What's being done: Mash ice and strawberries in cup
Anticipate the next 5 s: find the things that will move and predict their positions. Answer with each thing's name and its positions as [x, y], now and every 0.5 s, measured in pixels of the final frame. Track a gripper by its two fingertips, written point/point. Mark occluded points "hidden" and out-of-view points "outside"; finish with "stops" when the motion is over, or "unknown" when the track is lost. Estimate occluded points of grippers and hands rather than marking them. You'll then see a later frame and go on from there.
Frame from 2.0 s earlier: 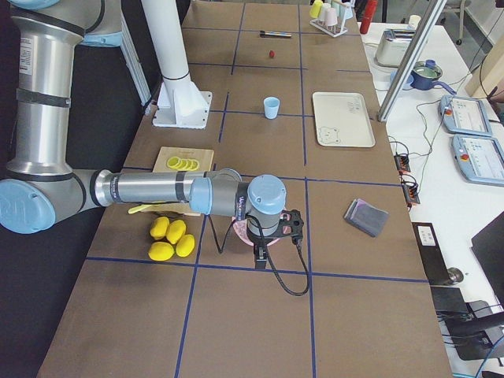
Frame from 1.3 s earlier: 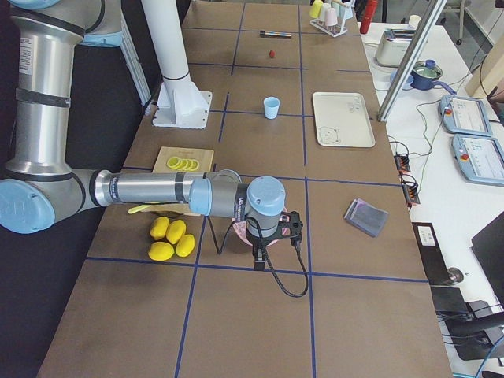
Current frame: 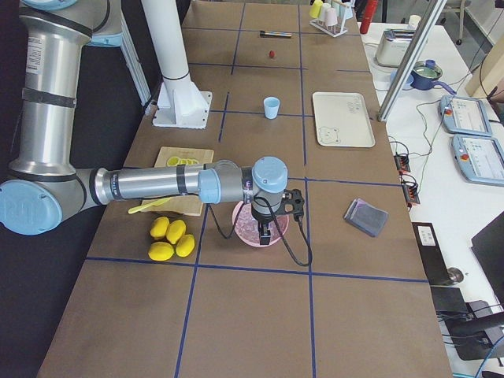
clear ice cube: [246, 220] [246, 220] [246, 220] [246, 220] [246, 220] [246, 220] [246, 219] [248, 215] [255, 185] [265, 141] hidden
robot's right gripper: [261, 213]/[263, 238] [261, 203]/[260, 226] [263, 198]/[255, 217] [261, 202]/[250, 218] [258, 205]/[247, 220] [258, 210]/[248, 223] [256, 214]/[251, 221] [256, 212]/[253, 217] [261, 193]/[257, 198] [273, 139]/[270, 143] [276, 102]/[273, 106]

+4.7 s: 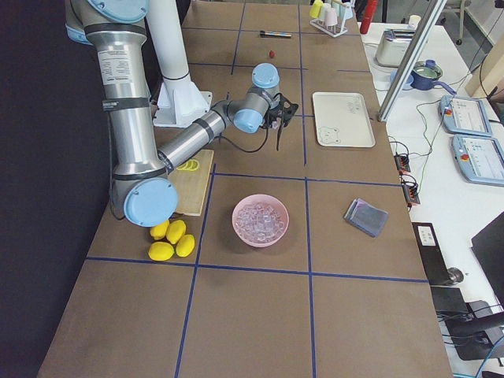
robot's right gripper: [274, 123]/[271, 127] [275, 98]/[272, 101] [274, 93]/[271, 97] [274, 92]/[269, 98] [280, 93]/[269, 106] [278, 131]/[271, 147] [260, 180]/[260, 199] [252, 211]/[260, 229] [253, 214]/[262, 231] [254, 216]/[262, 231] [253, 219]/[260, 233]

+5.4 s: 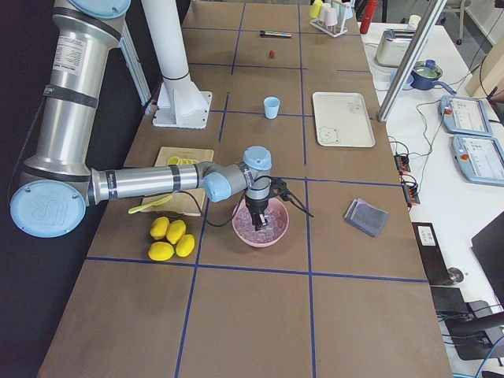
clear ice cube: [261, 228] [262, 208] [263, 188] [263, 164] [266, 124] [269, 106] hidden hidden hidden hidden hidden
robot's right gripper: [255, 223]/[259, 231] [256, 221]/[259, 225] [255, 200]/[257, 205] [262, 158]/[262, 163] [265, 118]/[264, 122] [272, 100]/[270, 103] [271, 97]/[270, 101] [271, 92]/[268, 104] [271, 110]/[267, 124] [265, 156]/[266, 173] [258, 190]/[264, 210]

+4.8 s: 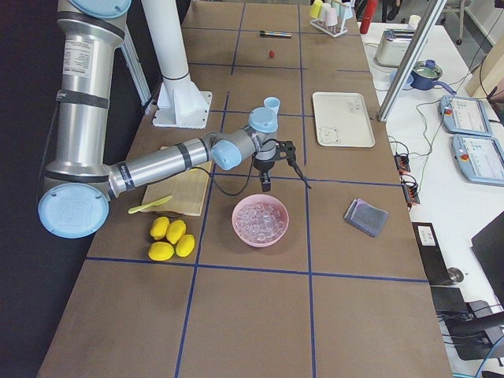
clear ice cube: [271, 224] [271, 224] [271, 224] [271, 224] [271, 224] [271, 224] [271, 224] [271, 221] [270, 196] [269, 161] [268, 126]
robot's right gripper: [261, 180]/[265, 199] [258, 198]/[264, 219] [259, 203]/[267, 223] [261, 205]/[269, 225] [260, 206]/[267, 225] [260, 207]/[267, 226] [260, 208]/[267, 224] [264, 213]/[266, 219] [265, 204]/[267, 209] [270, 158]/[270, 162] [269, 114]/[268, 118]

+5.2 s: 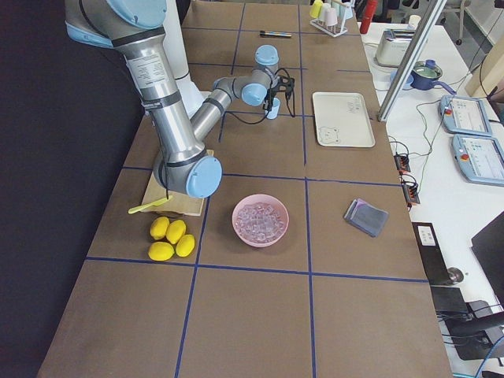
red strawberry: hidden hidden hidden hidden hidden hidden [272, 54] [272, 54] [273, 59] [274, 64] [275, 69]
robot's left gripper: outside outside outside outside/[283, 1] [285, 19]/[281, 24] [278, 40]/[276, 47] [275, 46]/[273, 54] [274, 48]/[271, 57] [273, 51]/[271, 57] [274, 57]/[274, 59] [276, 70]/[276, 71]
robot's right gripper: [272, 104]/[271, 108] [275, 98]/[274, 102] [273, 99]/[272, 104] [278, 88]/[273, 104] [278, 104]/[273, 122] [273, 129]/[270, 149] stops

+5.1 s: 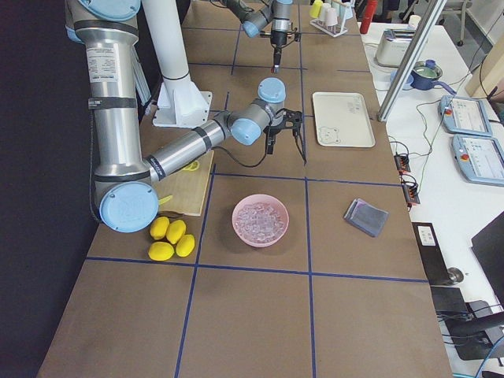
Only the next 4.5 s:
robot's left gripper: [275, 72]/[275, 73] [272, 94]/[272, 95] [272, 98]/[272, 99] [272, 97]/[272, 98] [273, 91]/[272, 92] [282, 63]/[282, 65] [289, 35]/[287, 39] [289, 27]/[289, 32] [286, 28]/[286, 33] [283, 31]/[283, 36]
robot's right gripper: [273, 132]/[270, 152] [273, 133]/[271, 153] [273, 134]/[270, 153] [273, 134]/[270, 153] [273, 136]/[270, 156] [273, 148]/[271, 168] [273, 161]/[272, 182] stops

